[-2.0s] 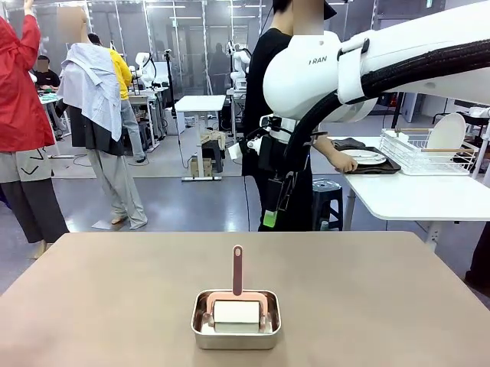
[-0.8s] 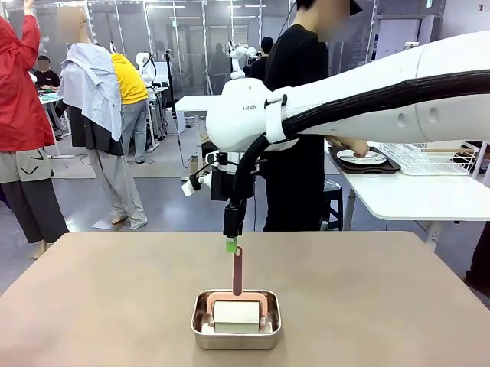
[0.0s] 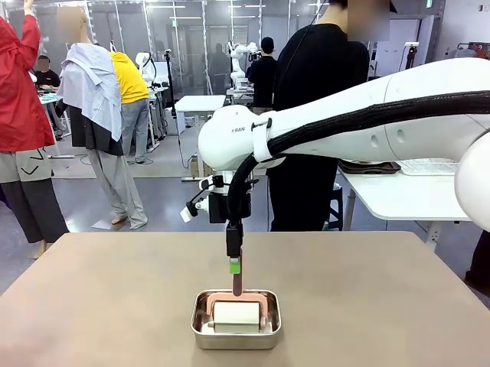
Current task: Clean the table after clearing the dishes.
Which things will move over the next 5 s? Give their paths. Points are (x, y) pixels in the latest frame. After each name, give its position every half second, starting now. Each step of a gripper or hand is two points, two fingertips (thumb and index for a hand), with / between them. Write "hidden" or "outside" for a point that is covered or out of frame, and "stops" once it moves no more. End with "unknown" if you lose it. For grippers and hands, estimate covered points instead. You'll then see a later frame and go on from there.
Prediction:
pink lint roller: (237, 296) (237, 296) (237, 296) (236, 293) (239, 282) (254, 267) (278, 267) (303, 267) (308, 272) (306, 279) (311, 283)
human hand on the left: outside outside outside outside outside outside outside (365, 147)/(361, 156) (363, 148)/(359, 156) (361, 135)/(356, 143) (362, 115)/(359, 123)
robot's right gripper: (238, 258)/(234, 273) (242, 263)/(240, 276) (239, 269)/(237, 277) (240, 275)/(240, 275) (239, 263)/(239, 263) (267, 230)/(263, 232) (338, 258)/(331, 257) (327, 255)/(321, 250) (330, 259)/(323, 255) (325, 272)/(318, 267) (330, 276)/(324, 271)

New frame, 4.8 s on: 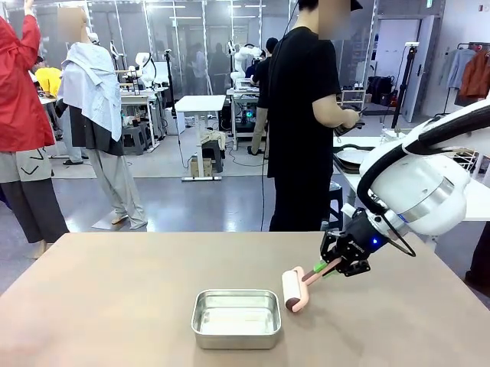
pink lint roller: (303, 284) (323, 282) (343, 280) (362, 277) (382, 275) (402, 273) (399, 248) (362, 219) (319, 226) (279, 226) (281, 222)
human hand on the left: (359, 115)/(356, 123) (365, 116)/(362, 124) (371, 116)/(369, 125) (378, 117)/(375, 126) (384, 118)/(381, 126) (390, 119)/(387, 127) (386, 135)/(383, 143) (370, 153)/(366, 160) (362, 144)/(360, 152) outside outside
robot's right gripper: (323, 276)/(317, 271) (360, 272)/(354, 267) (407, 263)/(400, 259) (430, 259)/(422, 256) (430, 259)/(422, 256) (430, 259)/(422, 256) (428, 248)/(420, 246) (386, 192)/(378, 192) (322, 201)/(315, 203) (287, 201)/(281, 204) (290, 197)/(284, 200)

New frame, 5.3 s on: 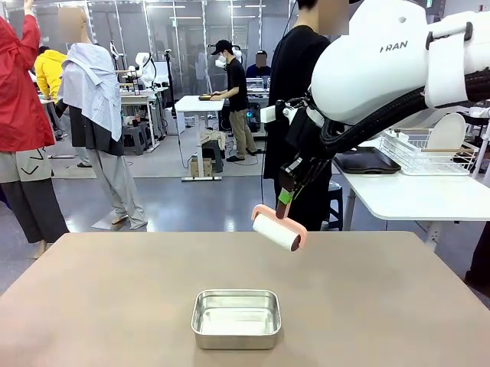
pink lint roller: (281, 222) (281, 222) (252, 211) (210, 234) (211, 253) (215, 263) (222, 277) (230, 290) (230, 298) stops
white plate: hidden hidden (442, 106) (435, 130) (434, 138) (437, 138) hidden hidden hidden hidden hidden
dark gray cloth: hidden hidden (346, 132) (351, 124) hidden hidden hidden hidden hidden hidden hidden
human hand on the left: outside outside (435, 111)/(433, 119) (447, 120)/(444, 130) (449, 129)/(444, 137) outside outside outside outside outside outside
robot's right gripper: (290, 197)/(284, 200) (290, 197)/(284, 200) (266, 187)/(261, 192) (200, 218)/(197, 223) (209, 229)/(208, 235) (213, 244)/(212, 250) (231, 270)/(230, 276) (234, 274)/(232, 280) (232, 273)/(230, 279) (234, 270)/(230, 283) (240, 256)/(235, 272)

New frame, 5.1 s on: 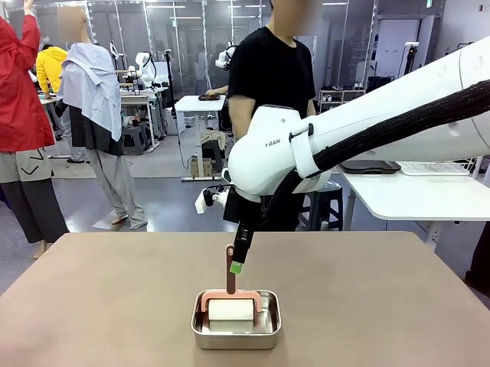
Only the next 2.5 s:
human hand on the left: outside (215, 204)/(210, 213) (210, 208)/(204, 215) (207, 221)/(202, 228) (195, 224)/(191, 233) (177, 226)/(172, 235)
human hand on the right: outside (290, 202)/(290, 208) (287, 213)/(289, 220) (283, 228)/(288, 234) (282, 227)/(287, 235) (263, 228)/(268, 236)
robot's right gripper: (240, 254)/(234, 272) (244, 251)/(237, 273) (242, 249)/(235, 271) (248, 243)/(238, 261) (379, 209)/(374, 193) outside

